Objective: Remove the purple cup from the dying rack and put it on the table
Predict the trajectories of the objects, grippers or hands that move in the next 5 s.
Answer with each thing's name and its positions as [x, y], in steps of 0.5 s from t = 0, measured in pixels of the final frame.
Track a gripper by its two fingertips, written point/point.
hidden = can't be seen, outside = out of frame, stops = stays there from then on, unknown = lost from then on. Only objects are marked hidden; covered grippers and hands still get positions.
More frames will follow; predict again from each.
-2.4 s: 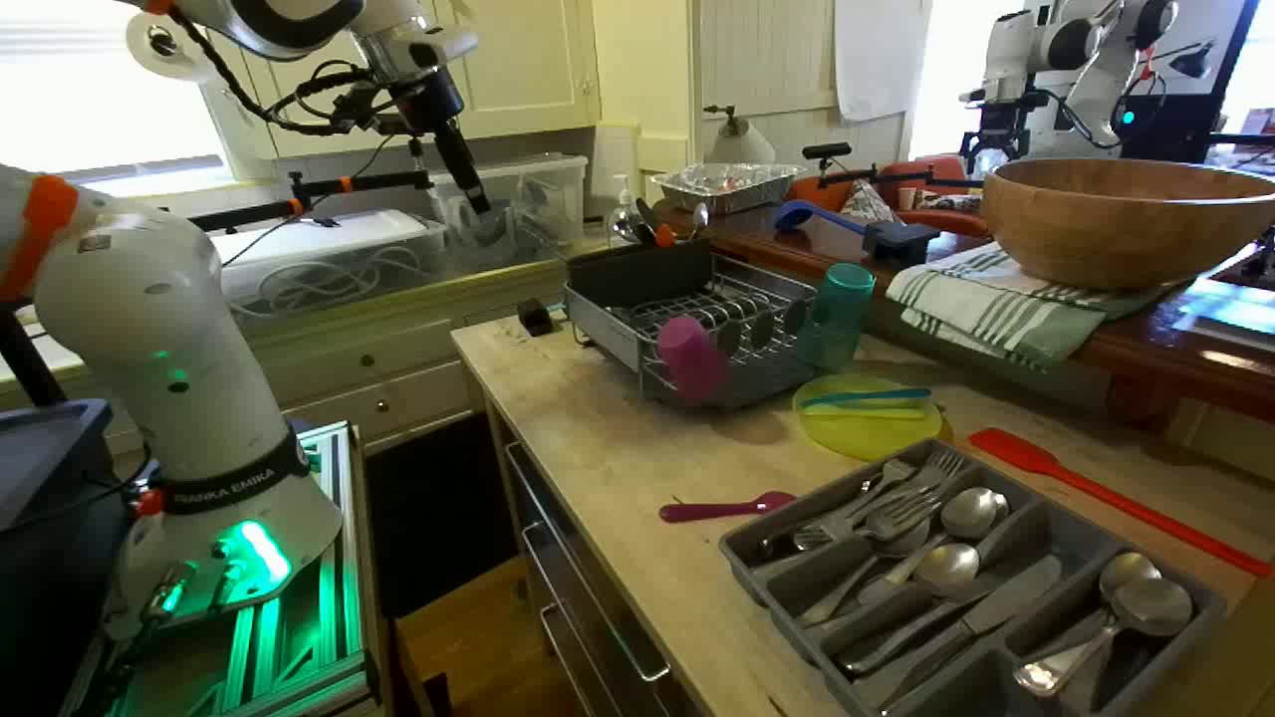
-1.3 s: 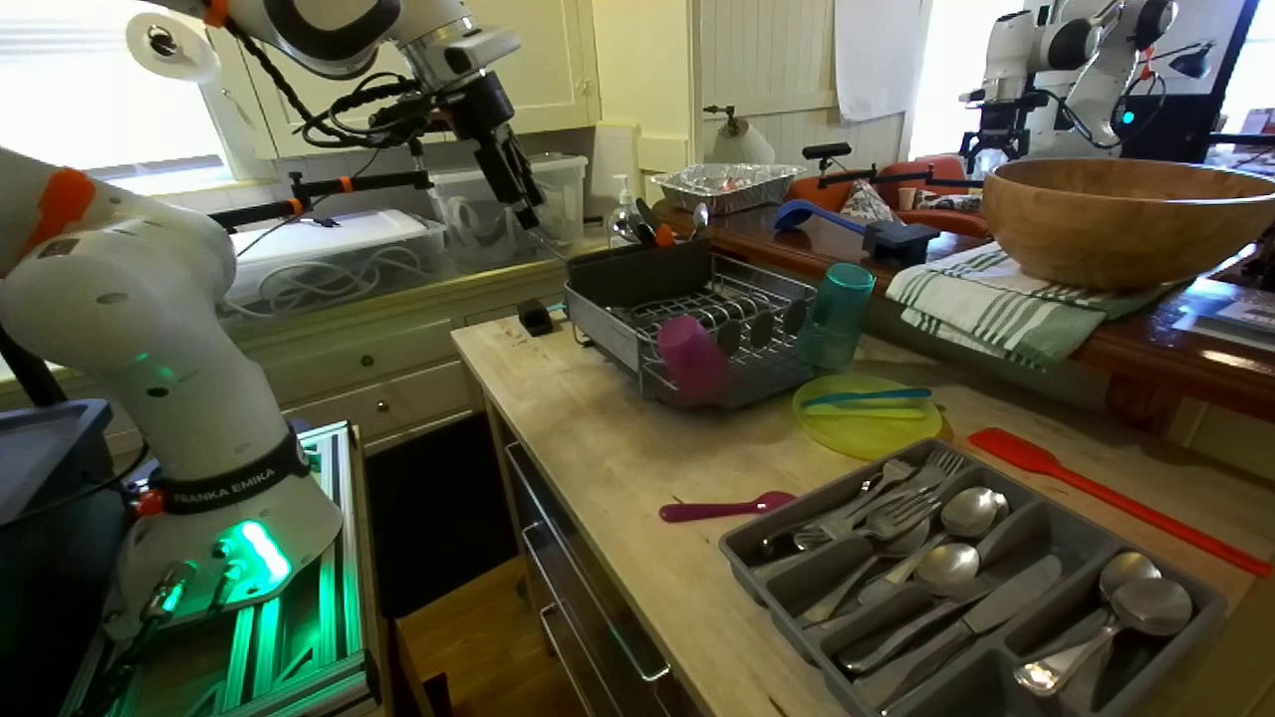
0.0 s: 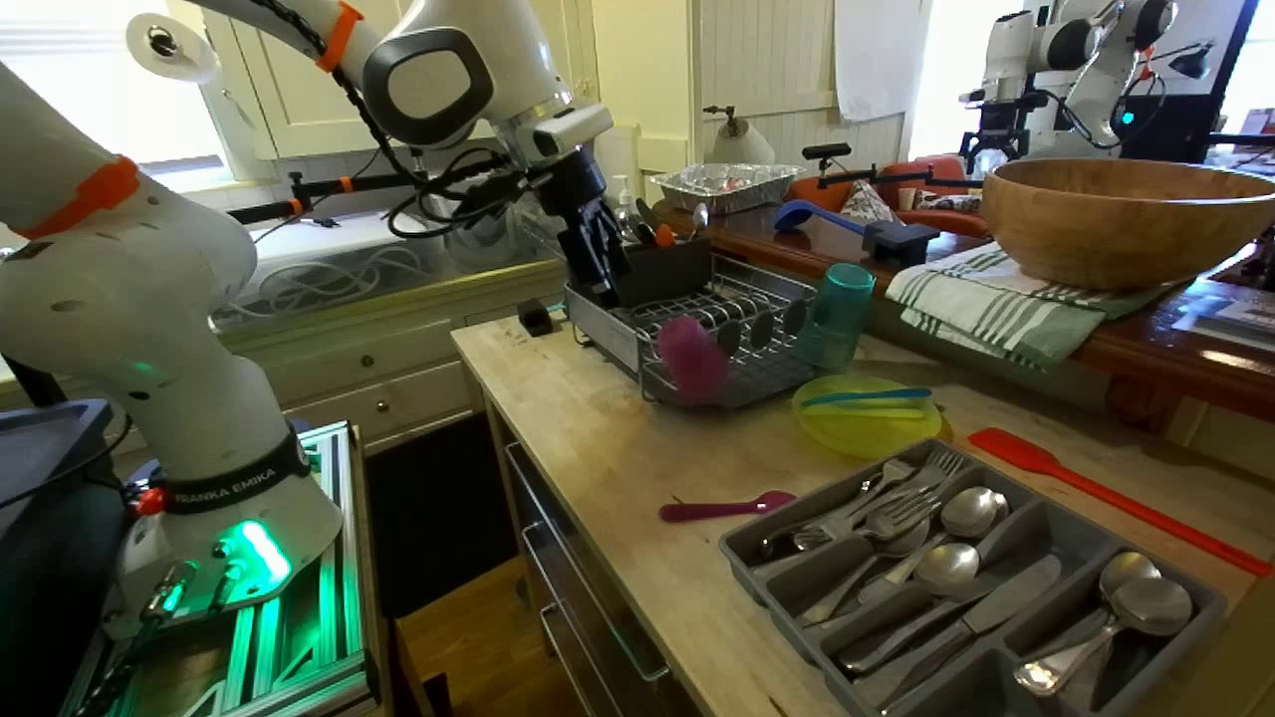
gripper: [617, 306]/[626, 276] [652, 338]/[660, 302] [689, 358]/[695, 321] [699, 357]/[704, 328] [714, 337]/[718, 307] [721, 307]/[725, 277] [697, 340]/[704, 300] [689, 368]/[695, 328] [697, 373]/[701, 334] [704, 371]/[706, 342] [709, 359]/[709, 331]

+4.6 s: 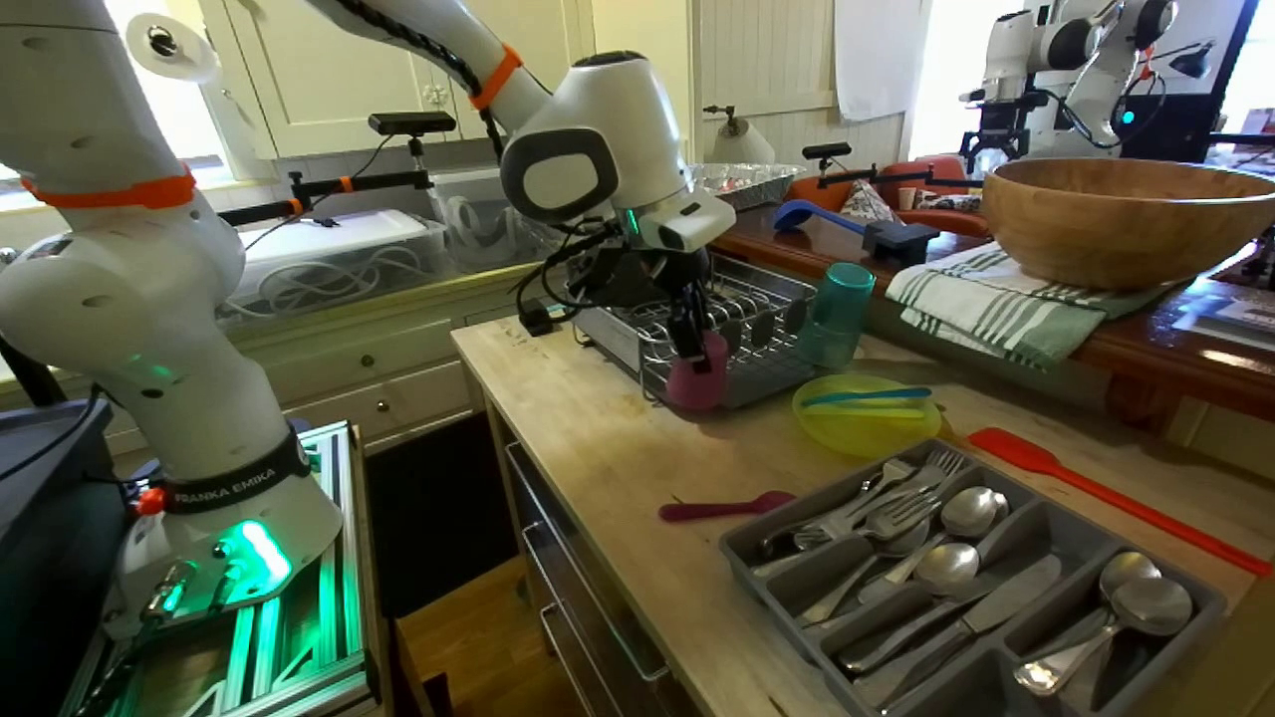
purple plastic cup: [697, 370] [707, 357] [713, 327] [719, 300] [717, 323] [697, 373] [677, 424] [669, 453] [669, 465] stops
gripper: [704, 370]/[706, 342] [711, 355]/[711, 326] [724, 323]/[722, 294] [731, 295]/[727, 268] [728, 316]/[723, 290] [698, 370]/[697, 342] [682, 424]/[684, 392] [677, 454]/[682, 420] [669, 452]/[679, 411] [667, 447]/[680, 402] [673, 469]/[697, 419]

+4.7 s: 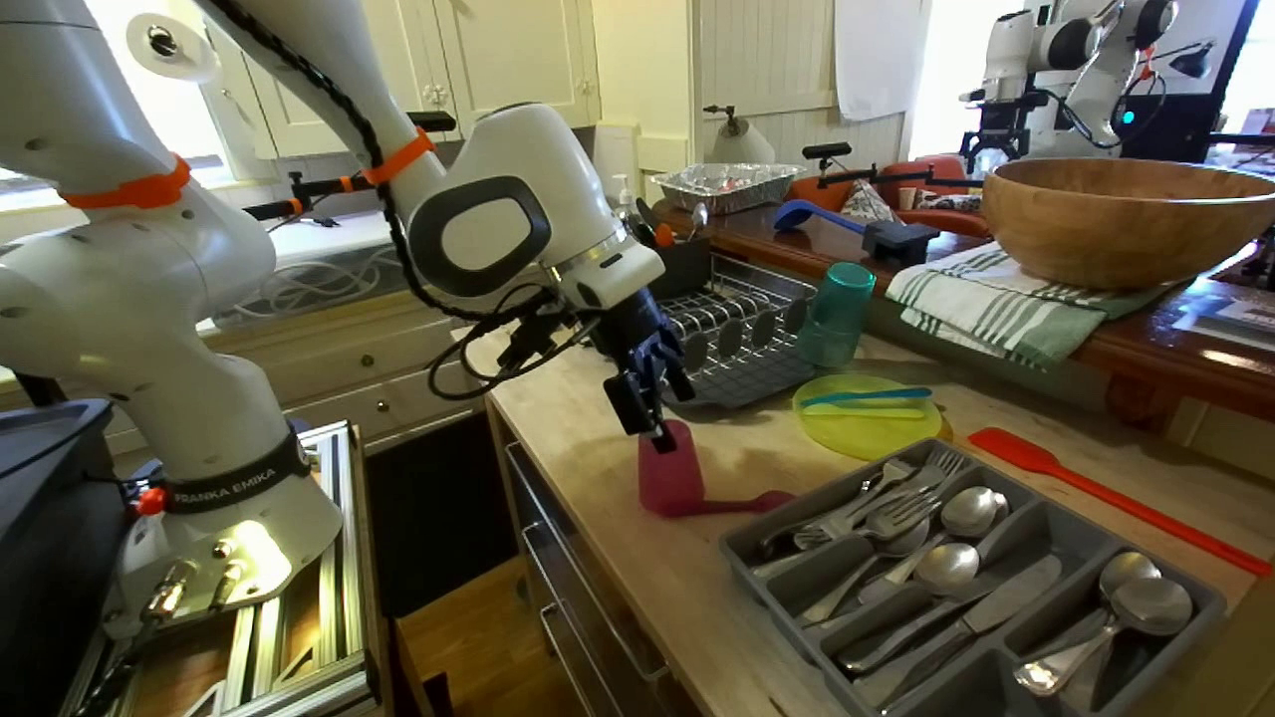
purple plastic cup: [669, 468] [669, 468] [669, 468] [669, 468] [669, 468] [667, 463] [667, 452] [667, 450] [669, 446] [671, 437] [695, 415]
gripper: [671, 447]/[687, 401] [664, 483]/[692, 432] [678, 492]/[713, 436] [681, 501]/[720, 445] [679, 501]/[719, 448] [674, 490]/[711, 441] [679, 484]/[703, 451] [669, 487]/[704, 438] [661, 477]/[688, 438] [664, 470]/[689, 433] [701, 438]/[711, 404]

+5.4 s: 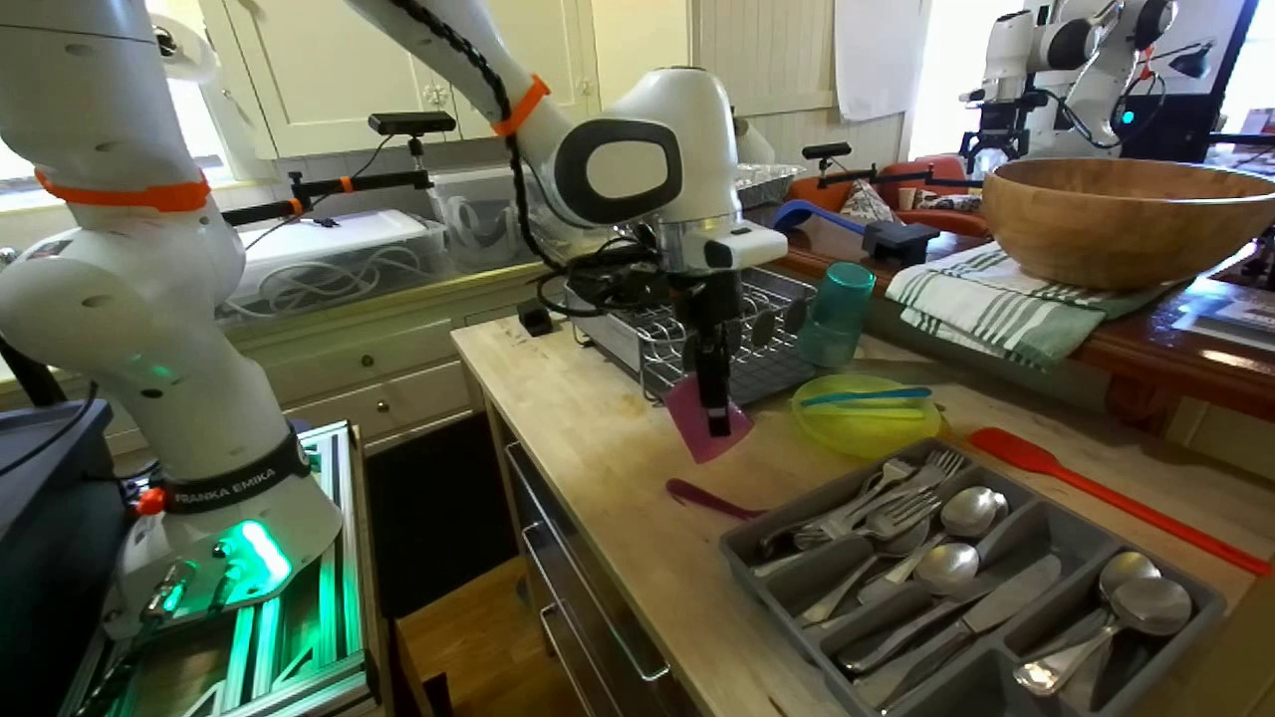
purple plastic cup: [707, 418] [720, 431] [715, 434] [697, 446] [693, 448] [695, 446] stops
gripper: [722, 434]/[722, 408] [736, 443]/[738, 421] [726, 444]/[736, 422] [715, 444]/[732, 416] [709, 449]/[731, 418] [715, 455]/[752, 417] [684, 473]/[740, 435] [694, 456]/[755, 420] [667, 457]/[723, 425] [668, 477]/[722, 447] [676, 474]/[731, 446]

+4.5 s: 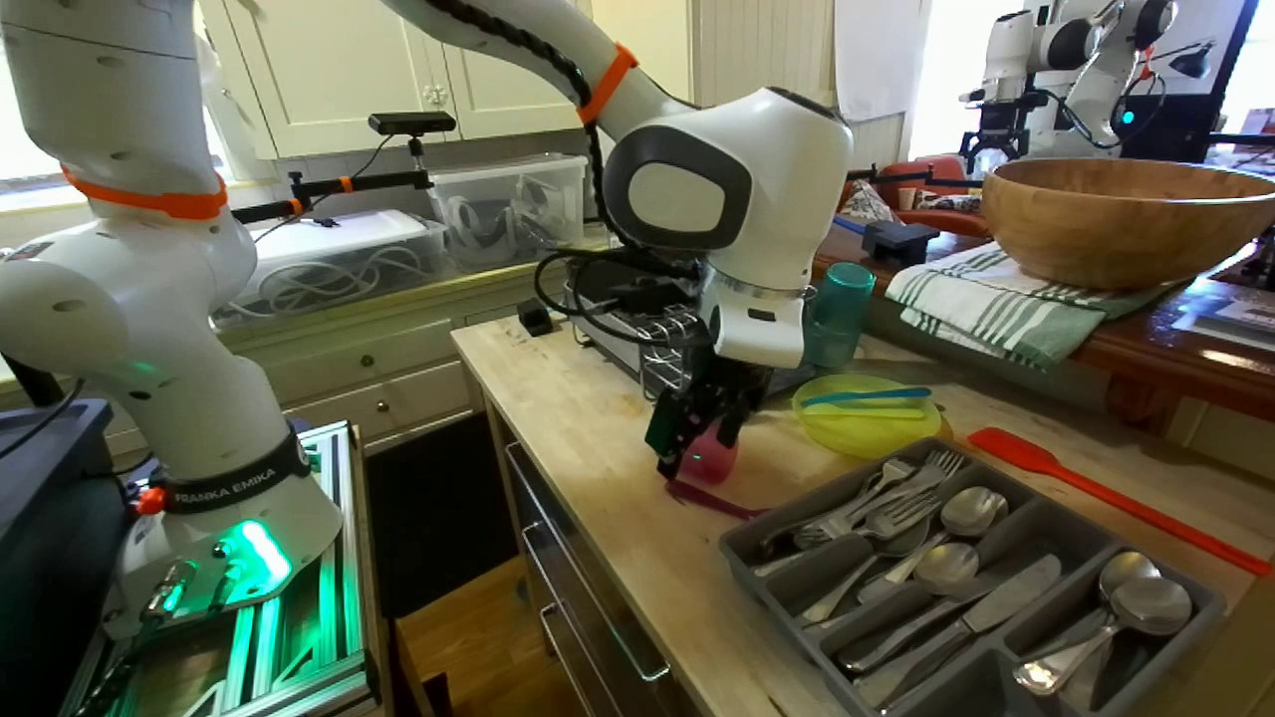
purple plastic cup: [695, 446] [701, 440] [707, 435] [718, 425] [745, 405] [732, 412] [720, 419] [708, 427] [700, 441] stops
gripper: [667, 476]/[721, 447] [676, 474]/[731, 446] [683, 466]/[717, 449] [720, 438]/[723, 436] [747, 409]/[749, 407] [743, 411]/[744, 409] [723, 410]/[724, 408] [703, 423]/[704, 421] [693, 432]/[705, 417] [679, 434]/[708, 400] [685, 423]/[716, 383]

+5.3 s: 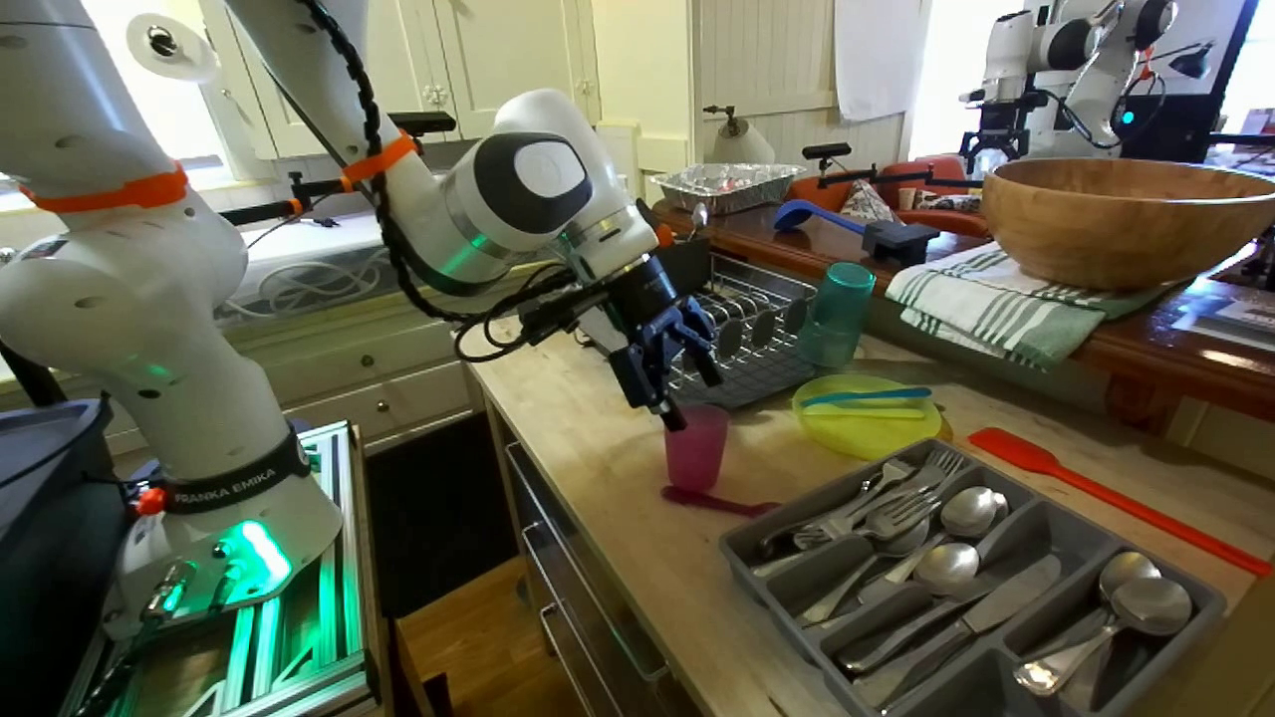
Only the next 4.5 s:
purple plastic cup: [695, 446] [697, 434] [699, 422] [687, 416] [666, 409] [653, 402] [641, 405] [641, 424] stops
gripper: [683, 426]/[715, 385] [680, 447]/[702, 418] [690, 439]/[692, 435] [681, 432]/[682, 429] [655, 425]/[656, 423] [643, 417]/[644, 414] [637, 420]/[638, 418] [632, 436]/[639, 422] [625, 443]/[644, 405] [626, 424]/[646, 379]

